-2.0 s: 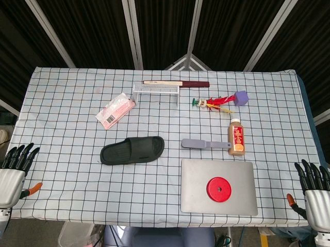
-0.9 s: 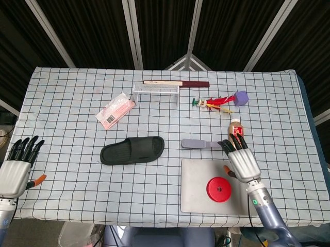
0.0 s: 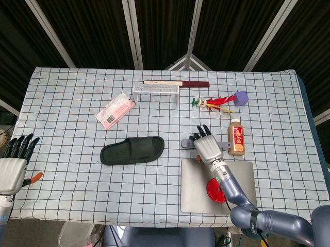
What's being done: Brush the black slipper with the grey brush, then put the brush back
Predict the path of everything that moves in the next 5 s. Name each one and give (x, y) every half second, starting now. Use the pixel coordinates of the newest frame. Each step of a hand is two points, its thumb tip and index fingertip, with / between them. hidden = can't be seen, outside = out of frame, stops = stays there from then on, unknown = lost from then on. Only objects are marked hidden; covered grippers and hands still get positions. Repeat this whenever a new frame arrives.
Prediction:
grey brush: (205, 144) (205, 144) (205, 145) (207, 147) (208, 149) (205, 149) (201, 150) (187, 145) (174, 144) (163, 148) (155, 153)
left robot hand: (42, 173)/(39, 138) (42, 173)/(39, 138) (43, 173)/(41, 138) (44, 174)/(41, 139) (44, 174)/(42, 139) (45, 176)/(44, 141) (62, 174)/(67, 144) (76, 174)/(86, 150) (101, 174)/(115, 151) (109, 172)/(123, 154) (110, 169)/(124, 153)
right robot hand: (197, 156)/(190, 137) (198, 153)/(190, 136) (199, 154)/(191, 137) (199, 154)/(192, 138) (199, 153)/(192, 138) (196, 154)/(190, 139) (191, 155)/(185, 140) (177, 151)/(170, 135) (164, 150)/(158, 134) (155, 154)/(147, 138) (147, 160)/(139, 145)

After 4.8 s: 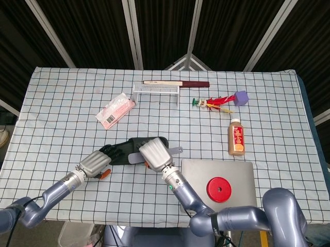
grey brush: (154, 154) (157, 151) (160, 149) (167, 146) (170, 146) (164, 149) (162, 149) (166, 150) (169, 151) (168, 151) (173, 148)
right robot hand: (146, 162)/(138, 146) (149, 158)/(141, 143) (152, 156)/(145, 140) (159, 153)/(151, 138) (161, 152)/(155, 137) (155, 156)/(151, 140) (151, 158)/(147, 142) (152, 159)/(149, 142) (154, 160)/(152, 143) (153, 160)/(152, 143) (159, 157)/(157, 140)

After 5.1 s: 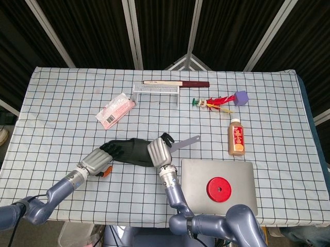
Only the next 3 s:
grey brush: (174, 147) (178, 144) (207, 138) (224, 141) (227, 148) (224, 154) (222, 154)
left robot hand: (112, 166)/(124, 152) (109, 172)/(120, 154) (94, 178)/(102, 147) (72, 173)/(71, 137) (63, 169)/(56, 133) (66, 170)/(60, 134) (68, 171)/(63, 135)
right robot hand: (160, 156)/(158, 139) (164, 152)/(162, 134) (195, 143)/(191, 130) (212, 144)/(208, 134) (213, 150)/(209, 138) (209, 154)/(209, 133) (205, 153)/(203, 132)

